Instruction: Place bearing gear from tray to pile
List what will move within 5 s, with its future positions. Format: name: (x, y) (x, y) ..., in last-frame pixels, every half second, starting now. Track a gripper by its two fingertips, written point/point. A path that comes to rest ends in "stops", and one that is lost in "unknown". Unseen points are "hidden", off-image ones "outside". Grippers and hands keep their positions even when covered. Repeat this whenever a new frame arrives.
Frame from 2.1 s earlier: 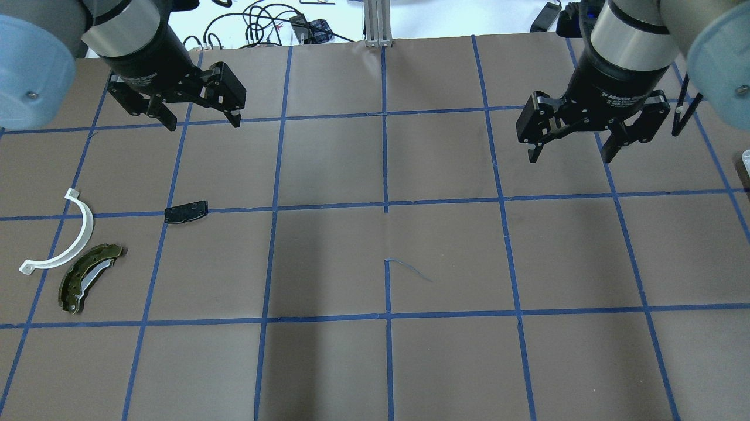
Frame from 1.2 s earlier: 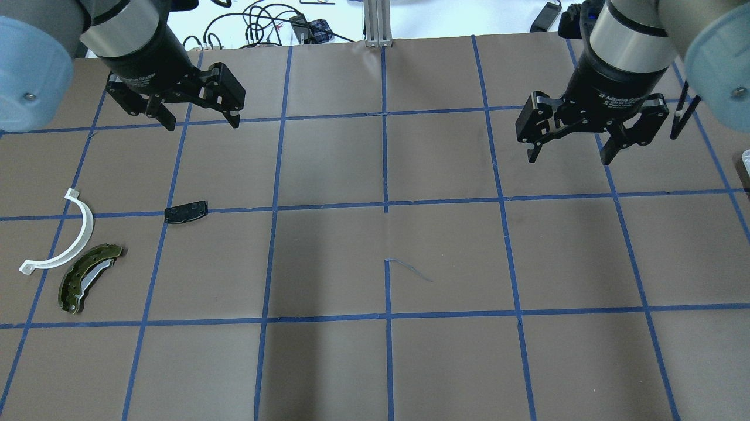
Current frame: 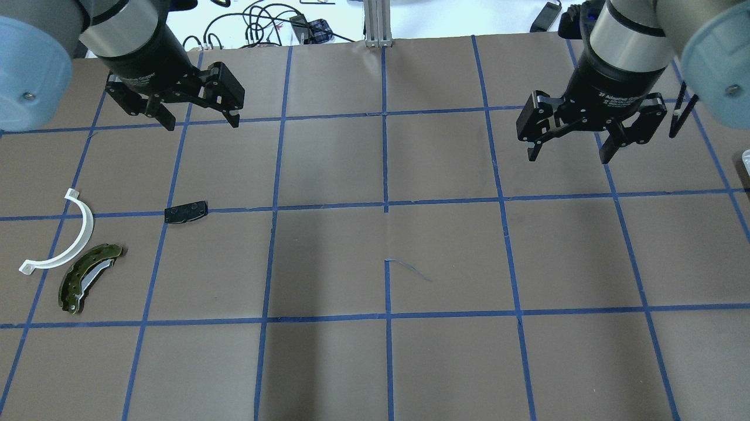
robot's right gripper: (533, 156)/(600, 158) (563, 150)/(627, 146) (633, 149)/(688, 134) (710, 150)/outside outside outside outside outside outside outside outside

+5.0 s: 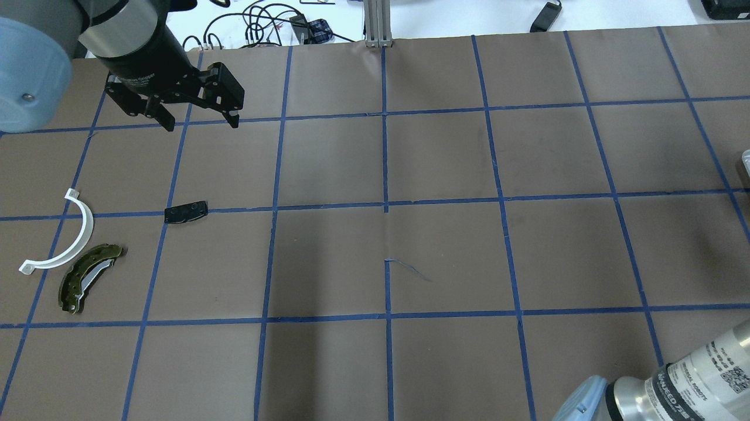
robot's right gripper: outside outside outside outside outside outside (669, 165)/(669, 157) (571, 172)/(574, 164) (473, 182)/(480, 175) (417, 213)/(424, 205) (371, 234)/(377, 226)

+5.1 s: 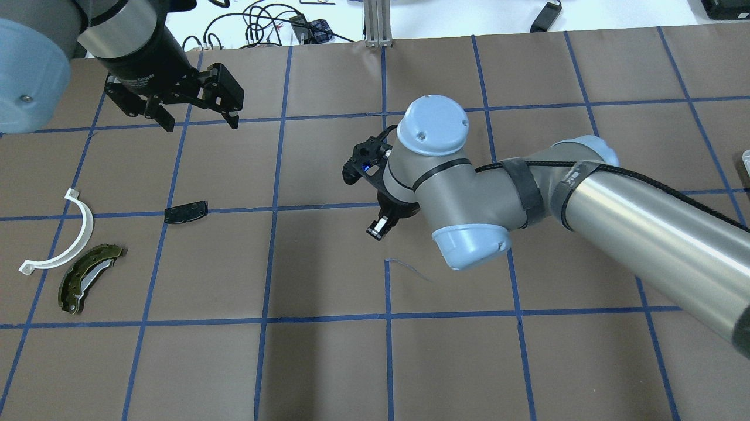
robot's left gripper: (175, 127)/(234, 123) (178, 129)/(236, 125) (188, 147)/(243, 143) (247, 201)/(294, 198) (309, 242)/(352, 236) (335, 259)/(376, 254) (339, 256)/(375, 252) (350, 250)/(368, 247) (348, 234)/(362, 232) (286, 198)/(300, 198) (190, 212)/(204, 214)
robot's right gripper: (365, 237)/(371, 229) (354, 245)/(360, 236) (358, 245)/(381, 213) (425, 220)/(453, 189) (526, 197)/(562, 176) (630, 181)/(676, 167) (713, 195)/outside outside outside outside outside

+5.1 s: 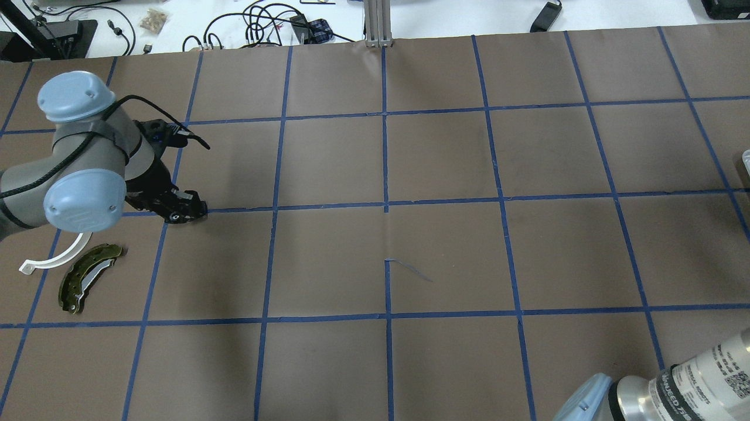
small black bearing gear: hidden hidden hidden hidden hidden hidden hidden hidden (682, 154) (588, 163) (480, 184)
robot's left gripper: (175, 218)/(188, 220) (136, 244)/(149, 246) (127, 246)/(149, 251) (115, 218)/(156, 224) (136, 176)/(190, 173) (162, 147)/(224, 145) (160, 151)/(224, 150) (168, 154)/(231, 151) stops
robot's right gripper: outside outside outside outside outside outside outside outside (676, 143)/(691, 145) (554, 160)/(568, 163) (445, 179)/(458, 182)

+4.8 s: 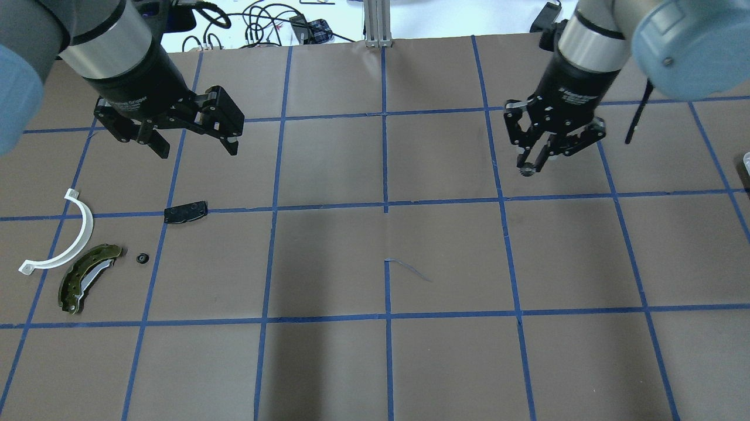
small black bearing gear: (527, 170) (396, 211) (344, 240) (332, 250) stops
robot's left gripper: (170, 152)/(232, 148) (168, 151)/(231, 147) (167, 150)/(230, 146) (167, 151)/(230, 147) (167, 152)/(229, 148) (177, 160)/(237, 156) (236, 196)/(286, 193) (288, 242)/(332, 239) (310, 259)/(351, 257) (315, 257)/(354, 255) (321, 255)/(352, 254)
robot's right gripper: (482, 169)/(495, 172) (384, 205)/(396, 209) (338, 235)/(349, 239) (325, 247)/(336, 251) (327, 228)/(362, 237) (385, 195)/(434, 199) (496, 173)/(551, 170) (547, 146)/(611, 150) (535, 137)/(601, 142) (522, 156)/(586, 158) (524, 159)/(589, 161)

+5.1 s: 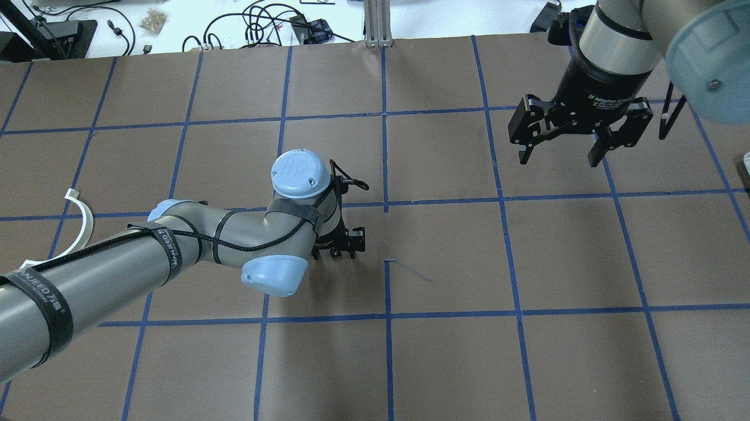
small black bearing gear: (335, 251) hidden hidden hidden hidden (149, 249) stops
robot's left gripper: (325, 255)/(348, 254) (316, 236)/(327, 236) (229, 218)/(240, 218) (145, 225)/(156, 225) (129, 235)/(146, 235) (115, 232)/(157, 232) (140, 208)/(187, 209) (171, 165)/(231, 165) (190, 164)/(254, 165) (189, 159)/(253, 155) (184, 157)/(249, 153)

